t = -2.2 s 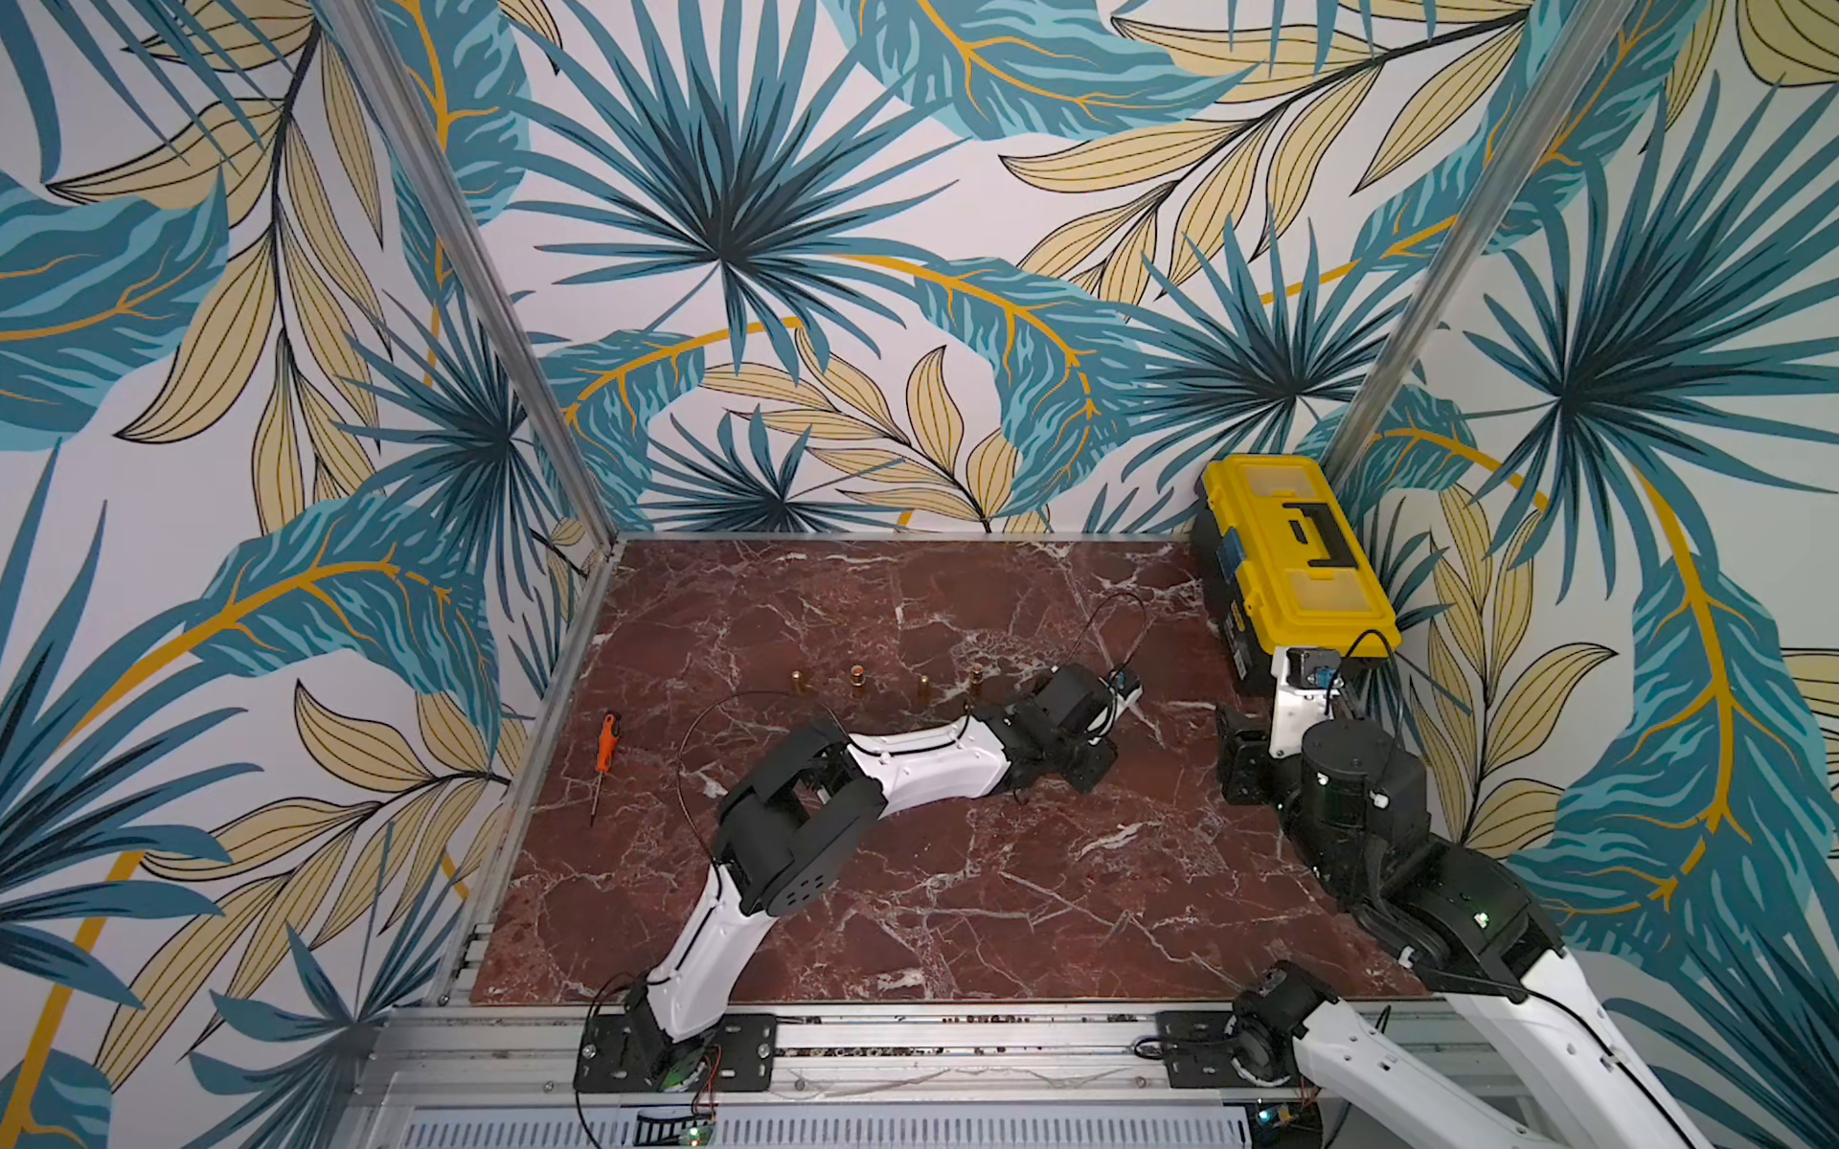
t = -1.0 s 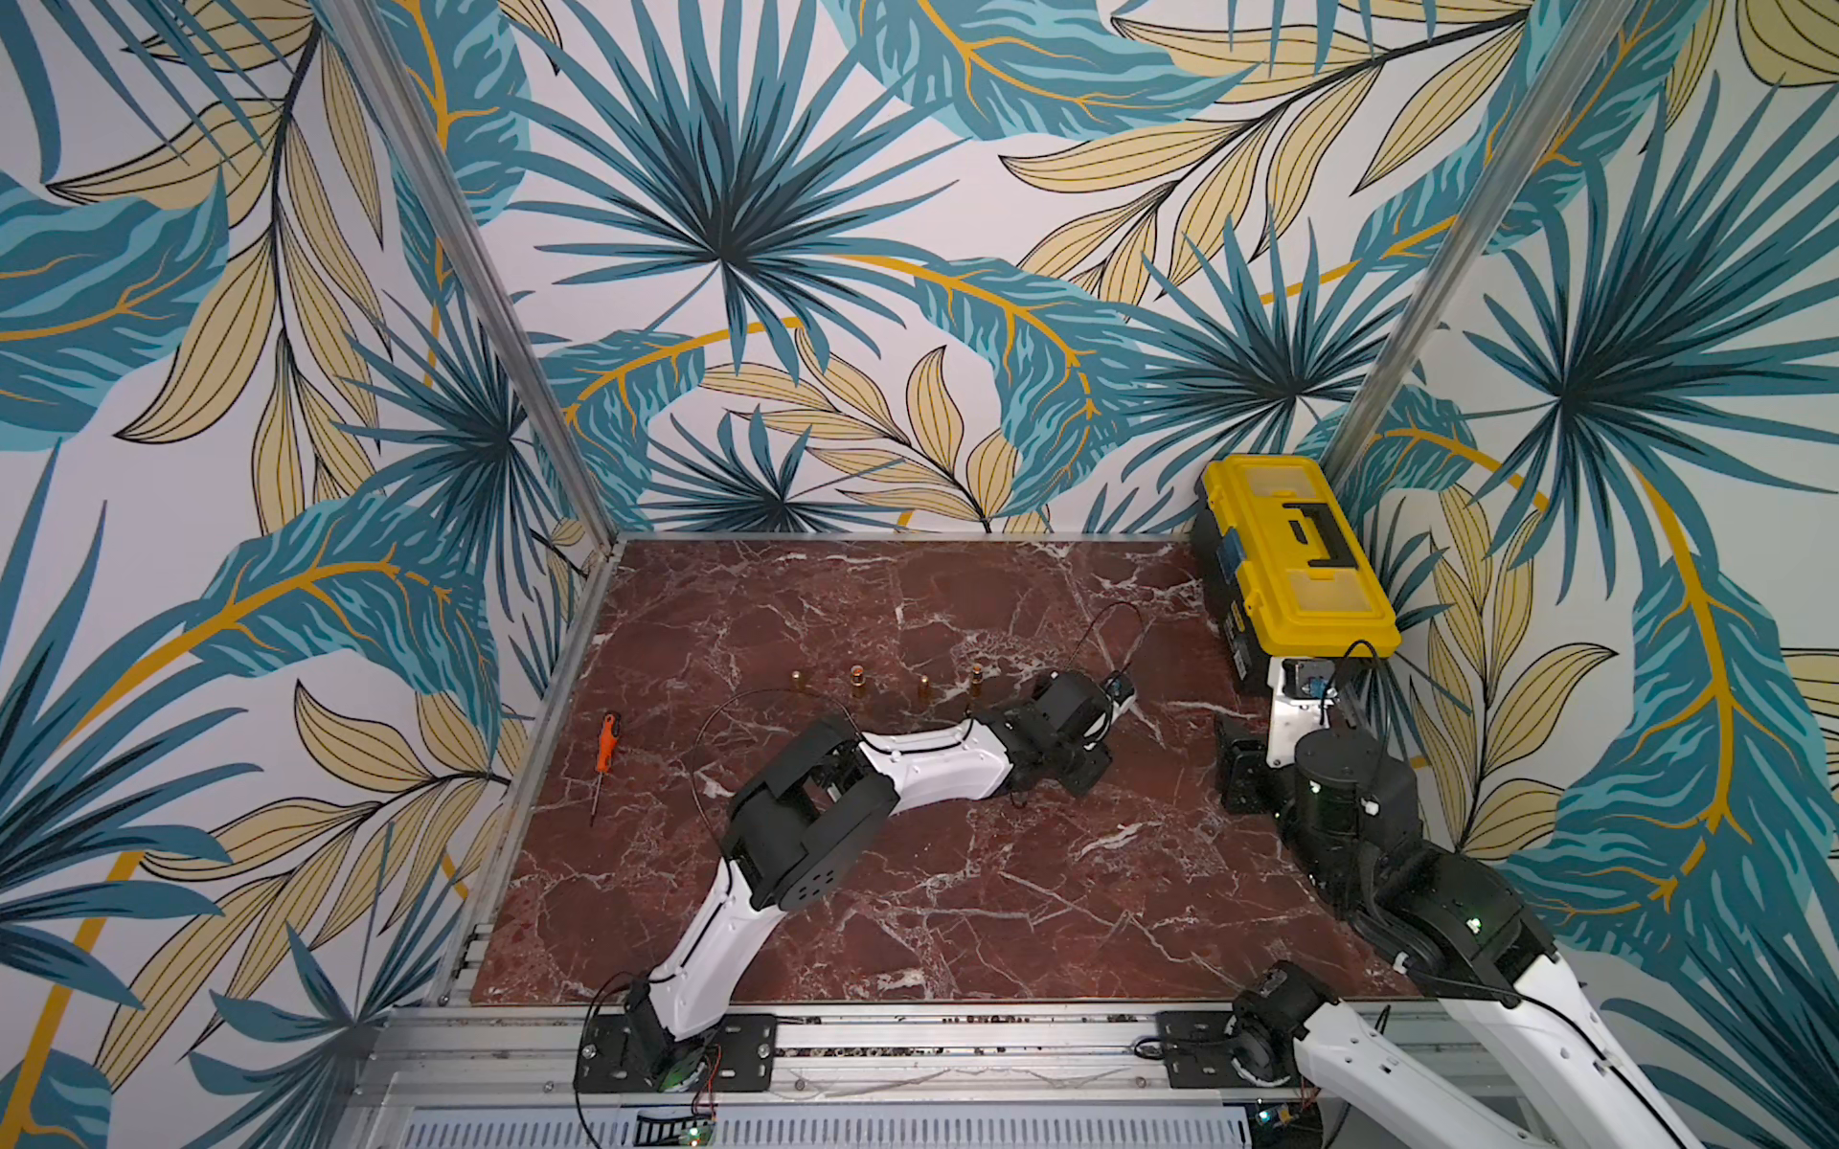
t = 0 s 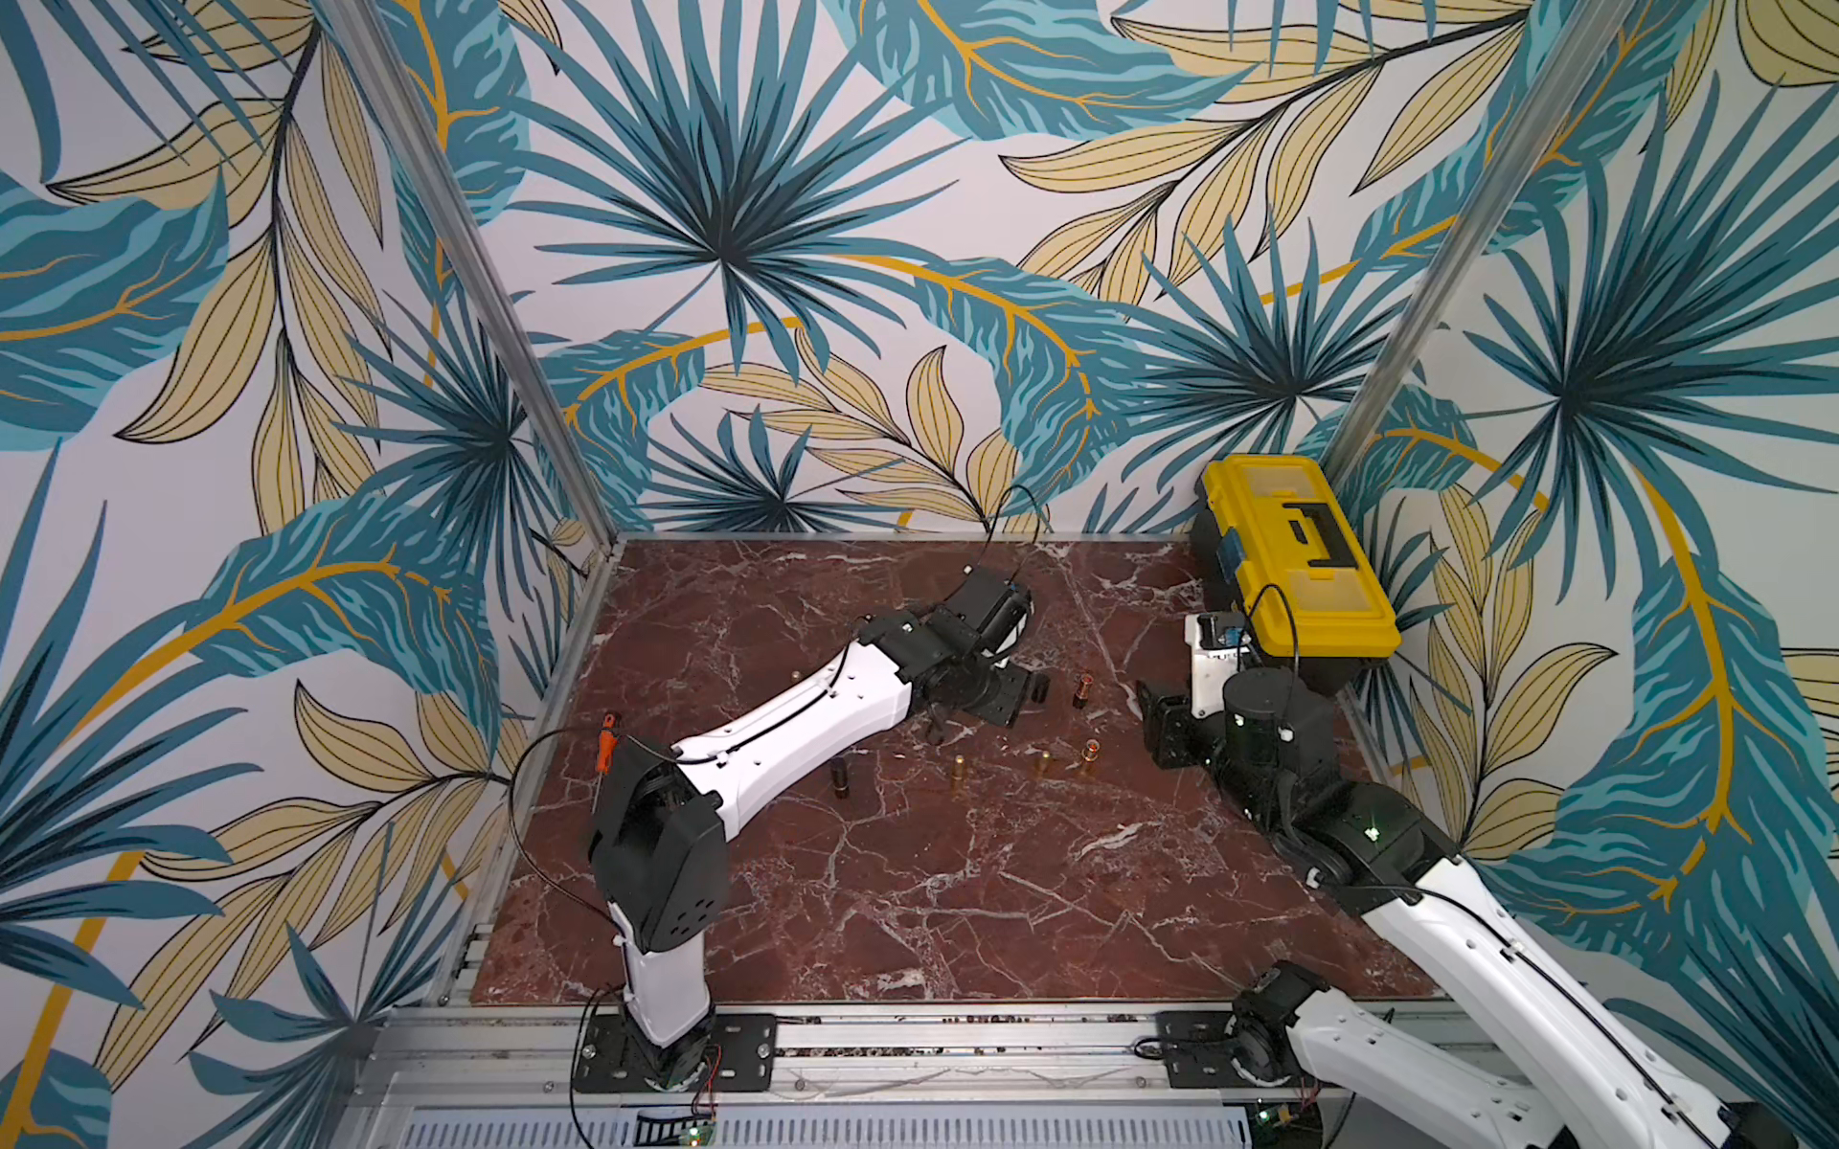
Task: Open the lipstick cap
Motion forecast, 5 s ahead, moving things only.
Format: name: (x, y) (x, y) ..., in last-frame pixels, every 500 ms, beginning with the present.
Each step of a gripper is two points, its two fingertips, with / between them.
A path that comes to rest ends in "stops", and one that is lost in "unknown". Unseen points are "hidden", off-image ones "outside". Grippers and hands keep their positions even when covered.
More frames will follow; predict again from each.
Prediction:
gold lipstick body: (957, 778) (957, 778) (957, 778) hidden hidden hidden hidden (971, 696) (982, 712) stops
gold lipstick cap: (957, 767) (957, 767) hidden hidden hidden hidden hidden (959, 688) stops
robot's left gripper: (985, 684)/(1021, 698) (954, 745)/(984, 757) (949, 766)/(976, 776) (951, 771)/(972, 779) (949, 769)/(970, 778) (953, 763)/(969, 769) (955, 763)/(966, 768) (945, 676)/(956, 675) (958, 698)/(967, 695) stops
robot's right gripper: (1140, 683)/(1184, 677) (1108, 666)/(1150, 657) (1102, 665)/(1142, 656) (1104, 667)/(1142, 658) (1106, 671)/(1143, 663) (1107, 673)/(1144, 665) (1102, 680)/(1138, 670) (1024, 736)/(1050, 713) (986, 736)/(1007, 708) (974, 730)/(986, 711) (970, 731)/(976, 720)

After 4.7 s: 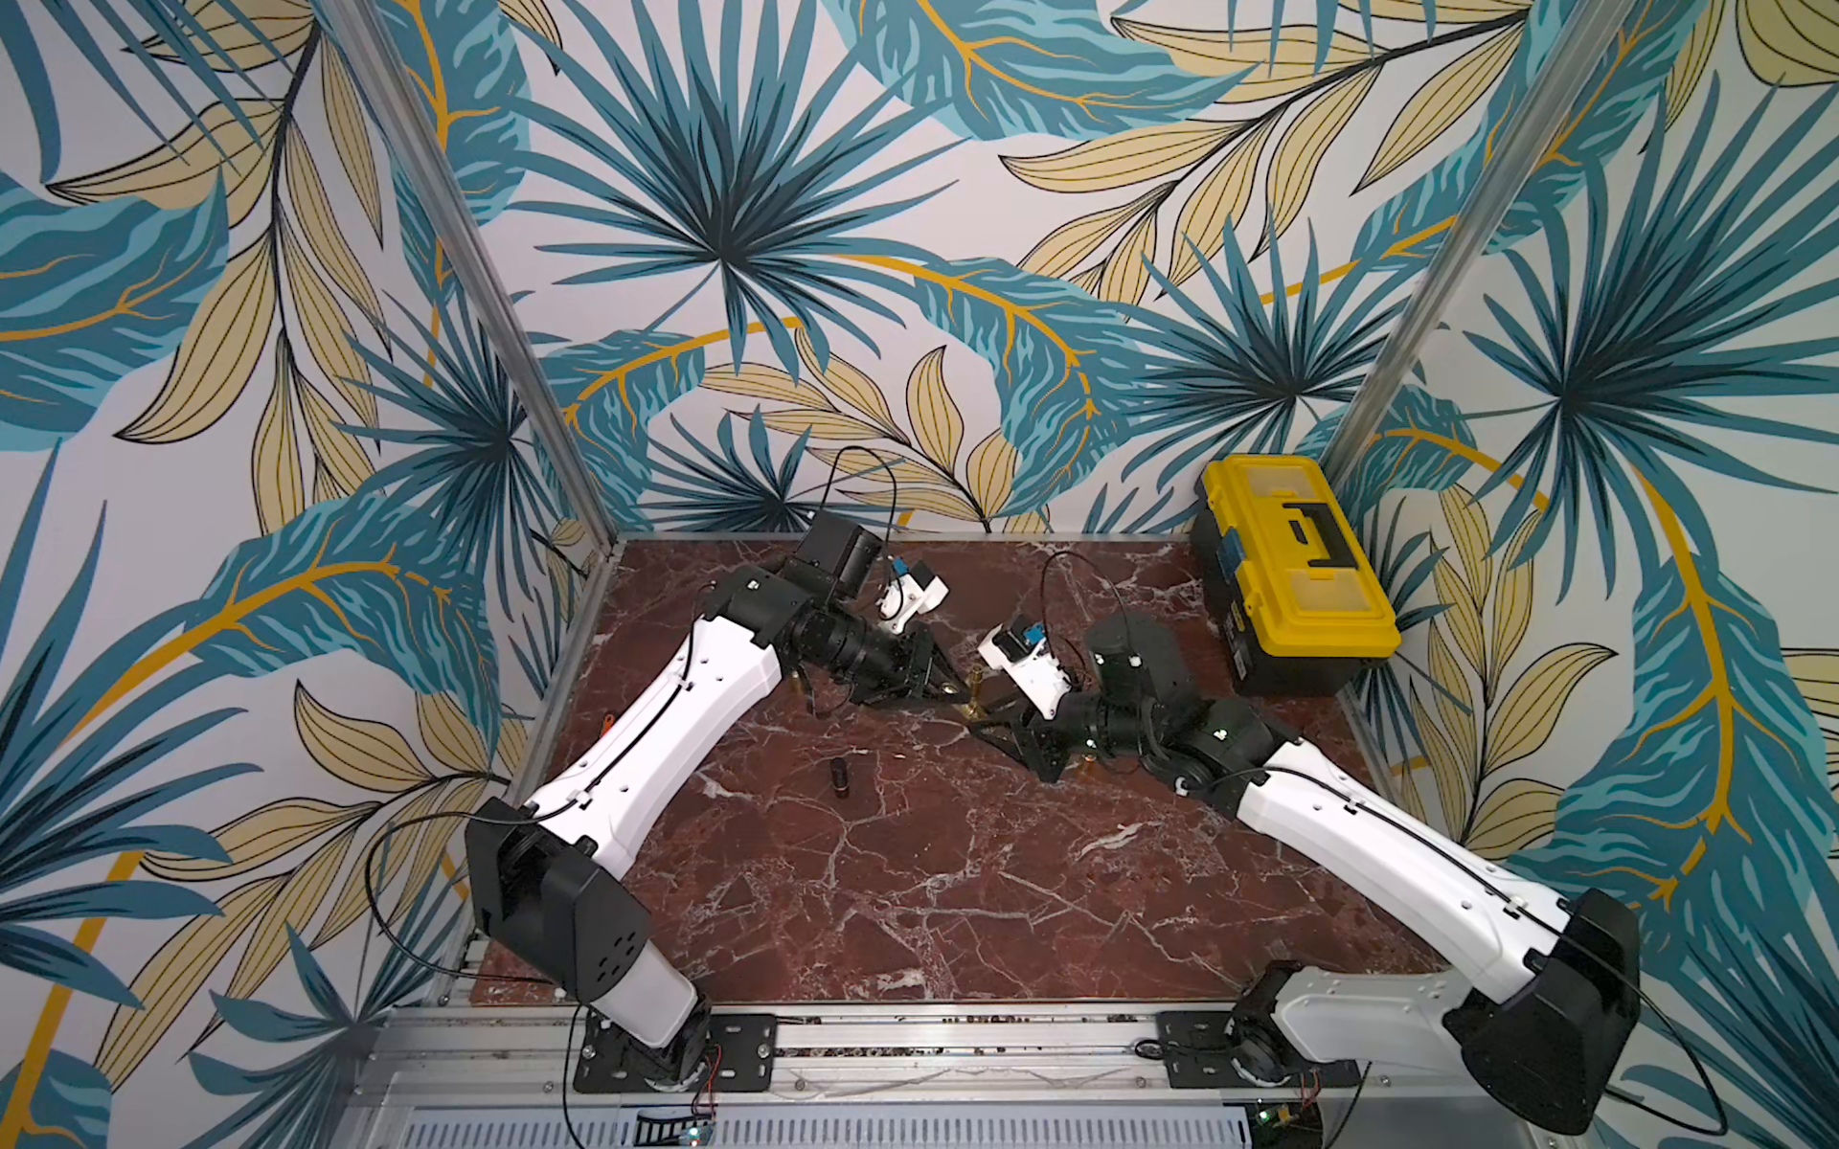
gold lipstick body: (977, 712) (974, 715) (1001, 717) (1028, 715) (1042, 710) (1039, 710) (1036, 710) (1034, 710) (1020, 710) (1003, 715) (1000, 715)
gold lipstick cap: (963, 701) (960, 701) (935, 690) (919, 684) hidden hidden hidden hidden (934, 758) stops
robot's left gripper: (957, 699)/(966, 696) (954, 694)/(962, 690) (914, 646)/(923, 643) (939, 709)/(951, 710) (952, 730)/(963, 733) (936, 753)/(947, 757) (929, 758)/(943, 762) (919, 751)/(949, 759) (931, 693)/(969, 699) (932, 648)/(970, 647) (967, 669)/(1001, 665)
robot's right gripper: (972, 728)/(981, 714) (970, 730)/(977, 719) (991, 756)/(998, 746) (1031, 735)/(1041, 725) (1044, 733)/(1054, 724) (1043, 732)/(1053, 723) (1039, 732)/(1049, 724) (1036, 733)/(1046, 725) (1024, 730)/(1034, 721) (1008, 737)/(1017, 728) (1000, 739)/(1008, 730)

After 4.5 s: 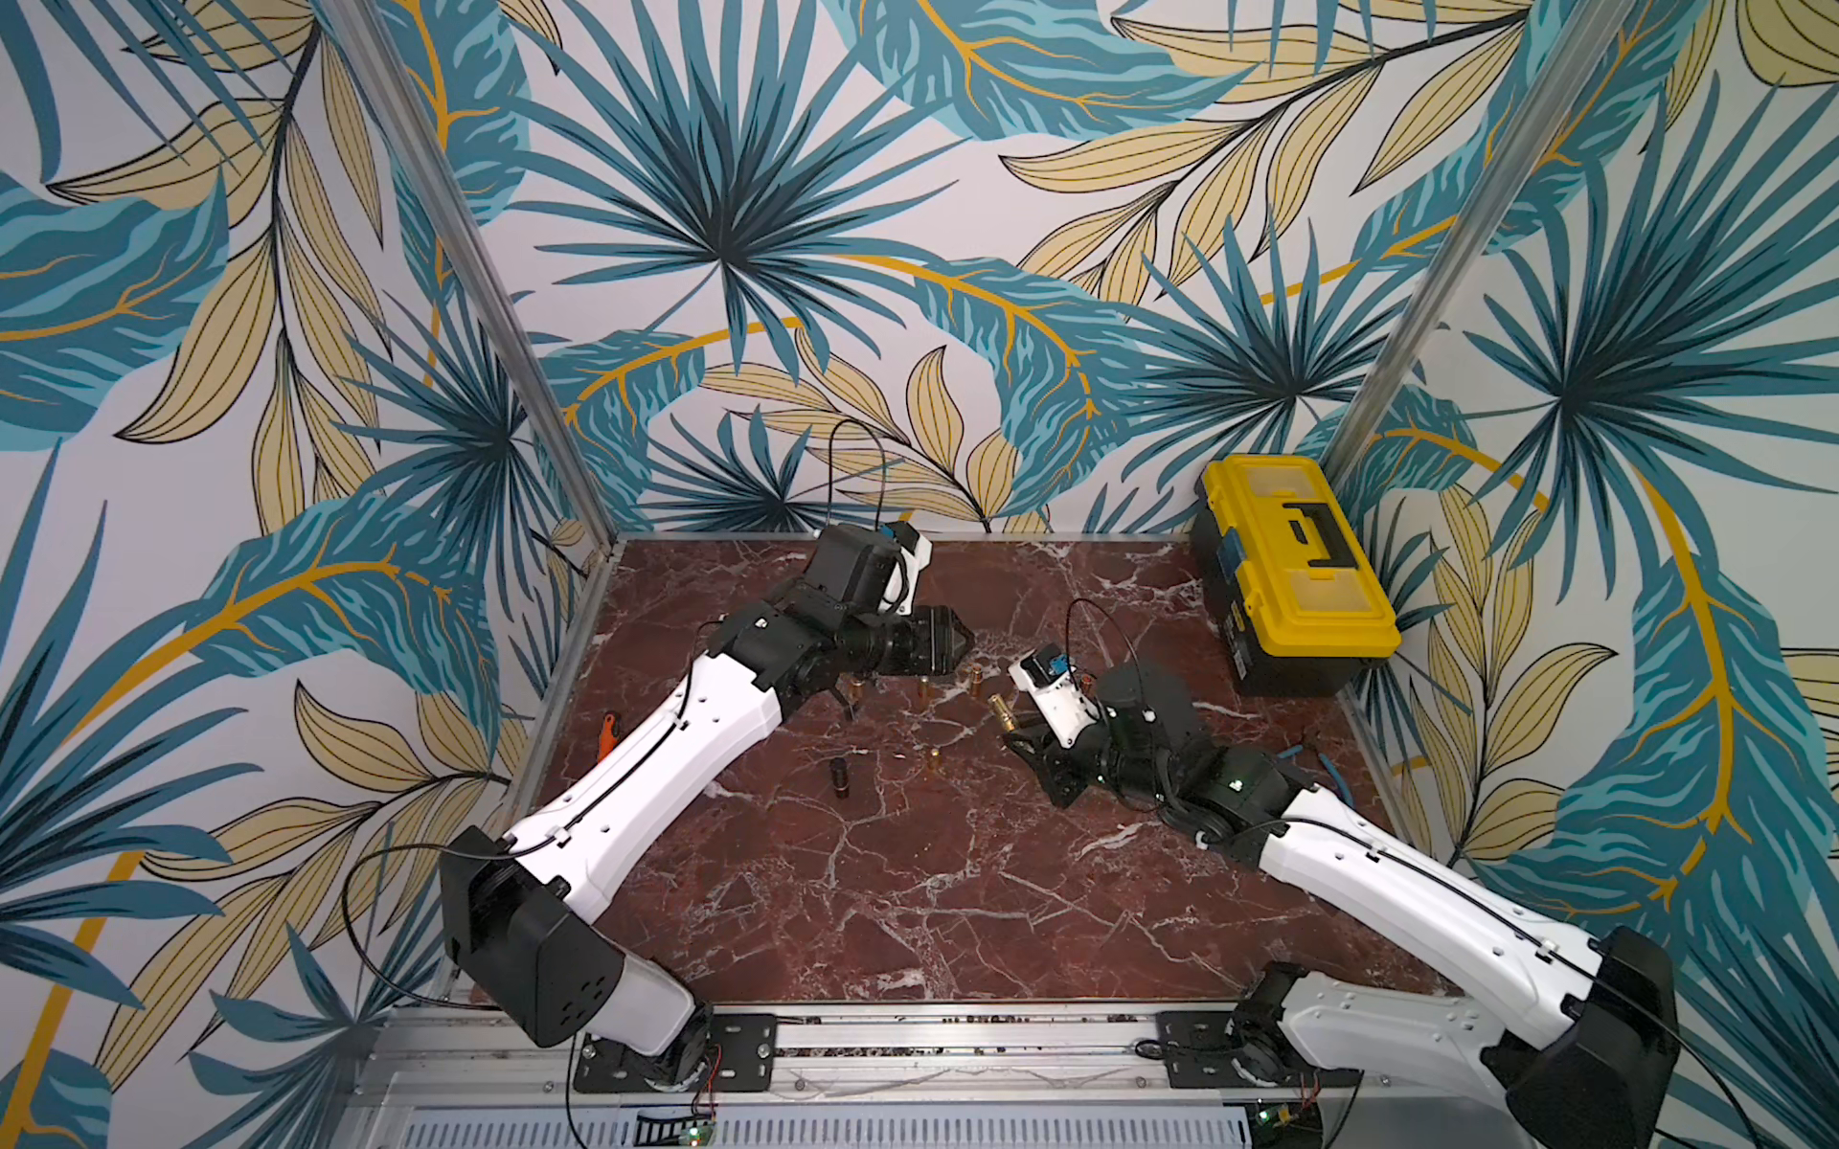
robot's left gripper: (933, 646)/(971, 643) (968, 670)/(1002, 666) (975, 686)/(1002, 682) (983, 693)/(1002, 690) (987, 695)/(997, 693) (986, 695)/(995, 694) (971, 682)/(980, 681) (967, 683)/(977, 684) (978, 716)/(987, 720) (992, 742)/(1001, 746) (983, 750)/(992, 755)
robot's right gripper: (1007, 738)/(1016, 729) (999, 738)/(1008, 729) (998, 733)/(1007, 724) (992, 726)/(1001, 717) (991, 726)/(1000, 716) (987, 730)/(1008, 708) (1006, 719)/(1033, 693) (1050, 707)/(1083, 683) (1074, 701)/(1111, 681) stops

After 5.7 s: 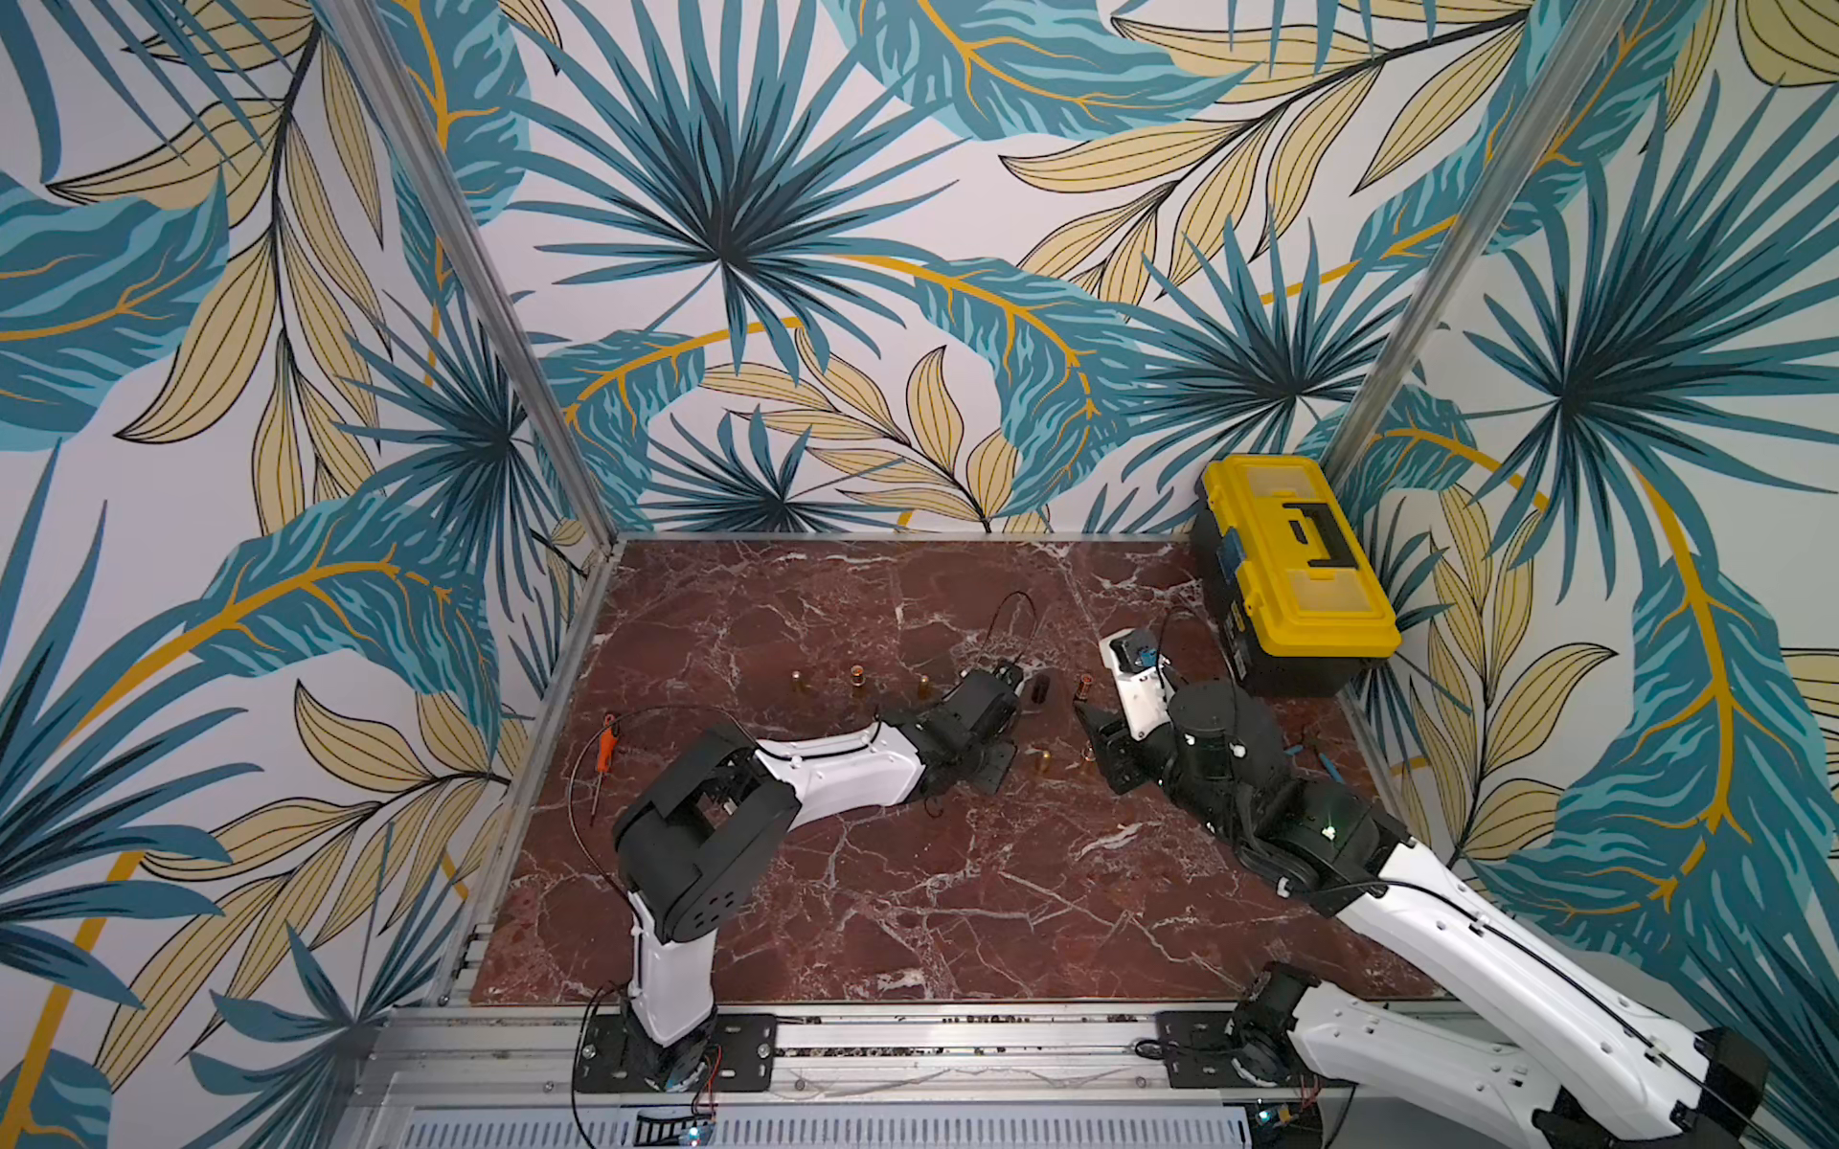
black lipstick body: hidden hidden hidden (839, 781) (839, 781) (839, 781) (839, 781) (839, 781) (850, 774) (908, 725) (929, 729)
black lipstick cap: hidden hidden hidden (839, 767) (839, 767) (839, 767) (839, 767) (839, 767) (846, 760) (894, 716) (911, 721)
robot's left gripper: (985, 743)/(994, 748) (977, 745)/(993, 755) (967, 735)/(997, 751) (909, 676)/(951, 685) (838, 755)/(877, 759) (824, 769)/(862, 772) (825, 774)/(858, 777) (832, 775)/(853, 777) (839, 776)/(852, 777) (883, 717)/(894, 715) (909, 724)/(918, 720)
robot's right gripper: (1078, 706)/(1114, 686) (1077, 706)/(1114, 686) (1077, 706)/(1114, 686) (1051, 705)/(1086, 684) (998, 691)/(1031, 669) (995, 688)/(1027, 666) (996, 686)/(1027, 665) (998, 688)/(1027, 669) (991, 696)/(1019, 675) (945, 735)/(967, 706) (934, 757)/(950, 729)

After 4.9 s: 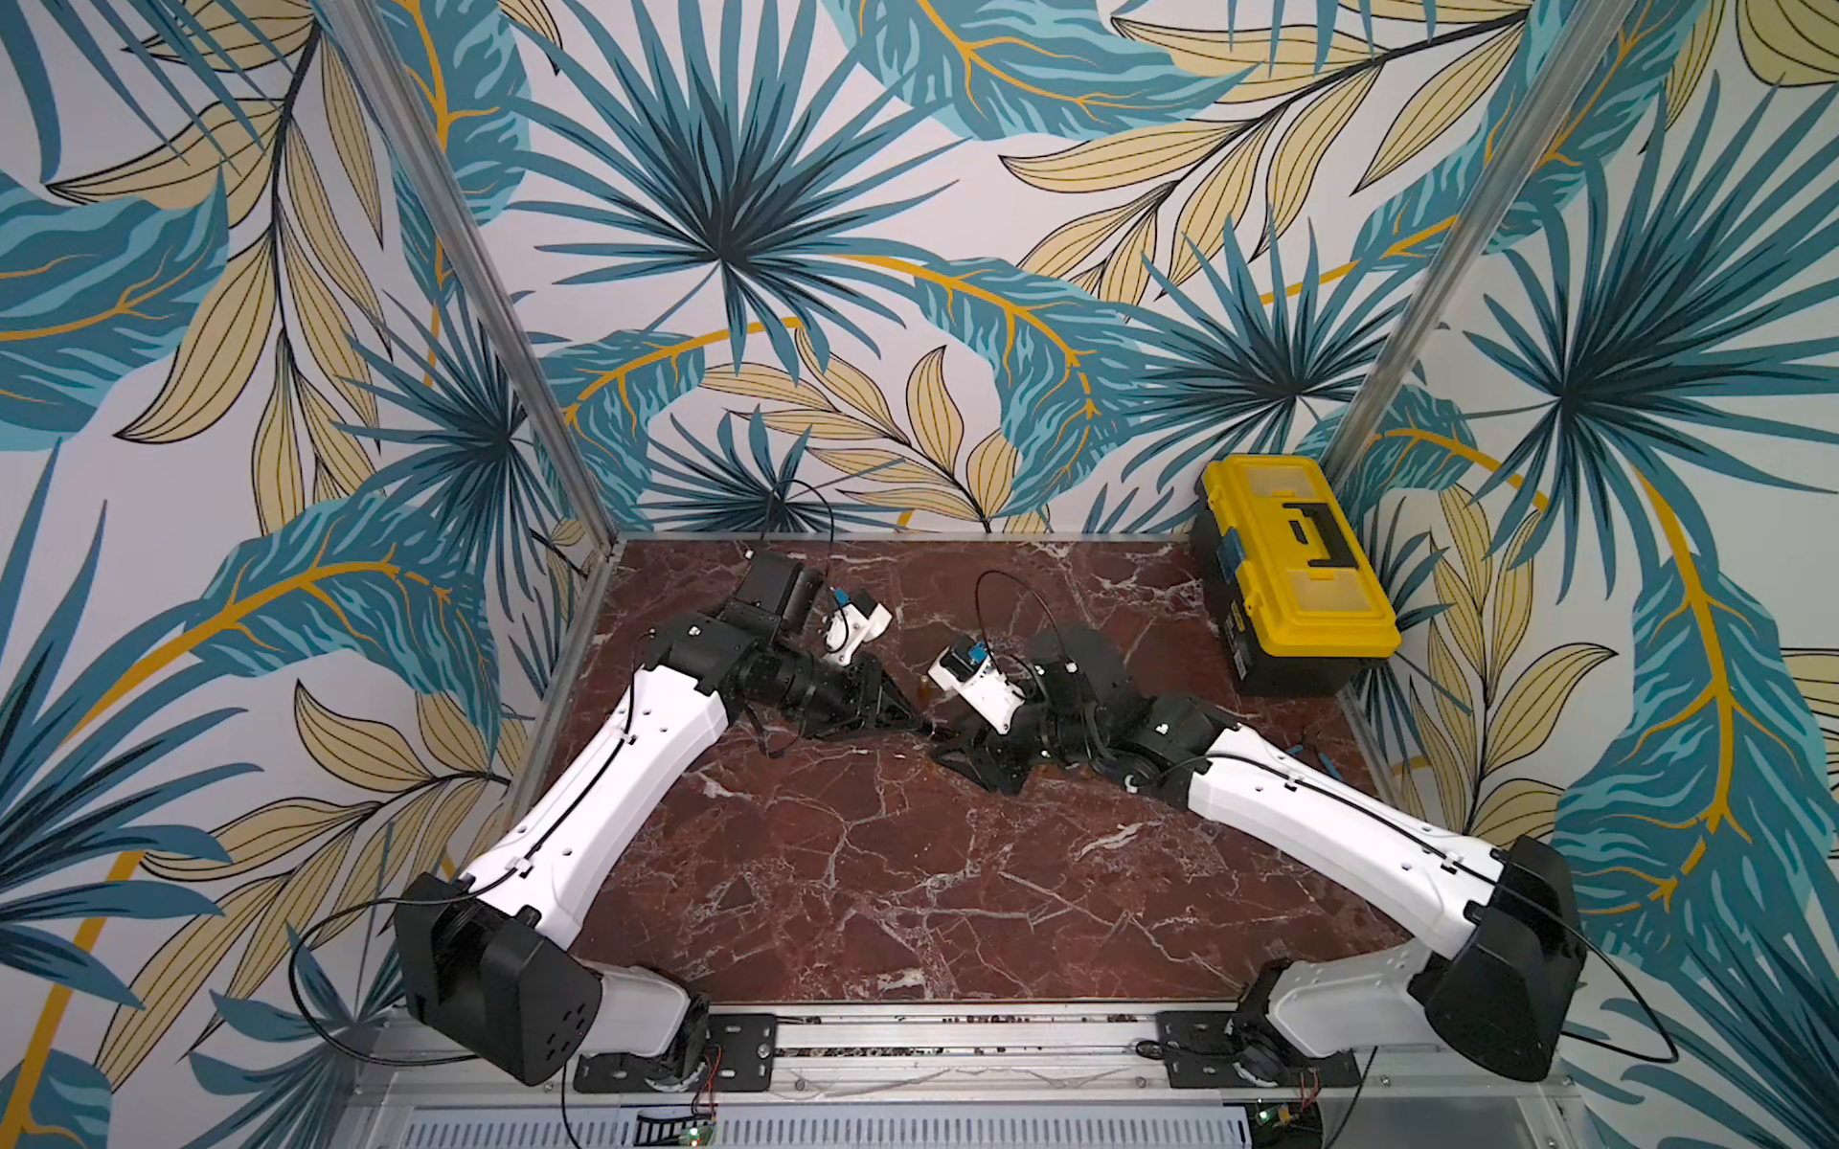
black lipstick cap: (911, 721) (913, 719) (896, 714) (866, 708) hidden hidden hidden hidden (813, 764) stops
robot's left gripper: (907, 724)/(917, 720) (915, 724)/(924, 719) (913, 718)/(922, 713) (877, 691)/(886, 685) (838, 724)/(851, 723) (821, 753)/(834, 753) (808, 764)/(821, 764) (800, 771)/(826, 770) (824, 712)/(859, 704) (871, 697)/(900, 685) (891, 708)/(917, 696)

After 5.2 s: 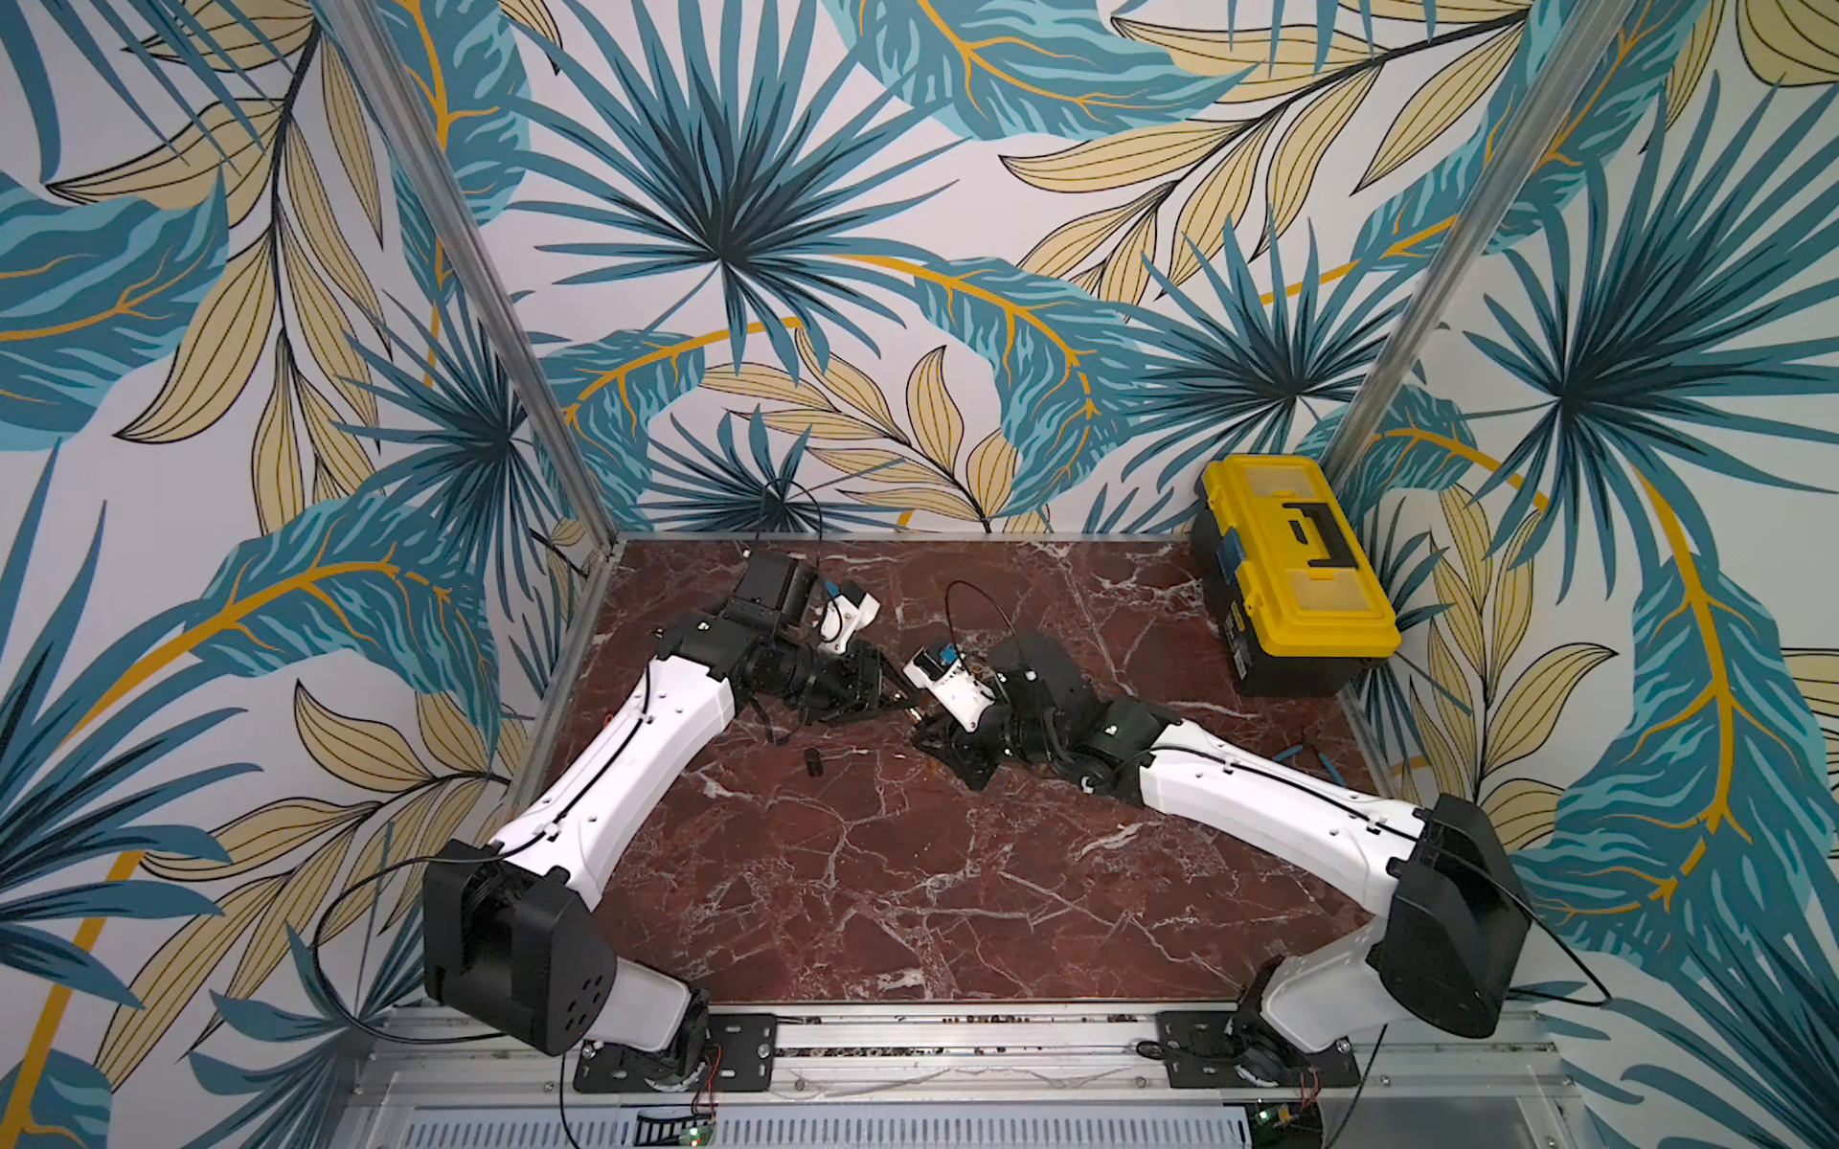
robot's left gripper: (898, 708)/(916, 700) (901, 707)/(914, 702) (900, 708)/(916, 701) (903, 706)/(911, 703) (897, 704)/(906, 701) (886, 694)/(895, 694) (863, 743)/(873, 744) (865, 732)/(875, 734) (866, 743)/(875, 743) (861, 743)/(886, 746) (849, 711)/(895, 715)
robot's right gripper: (915, 741)/(922, 730) (905, 750)/(912, 739) (904, 745)/(911, 734) (906, 743)/(913, 732) (906, 744)/(926, 719) (951, 717)/(976, 692) (967, 722)/(993, 697) stops

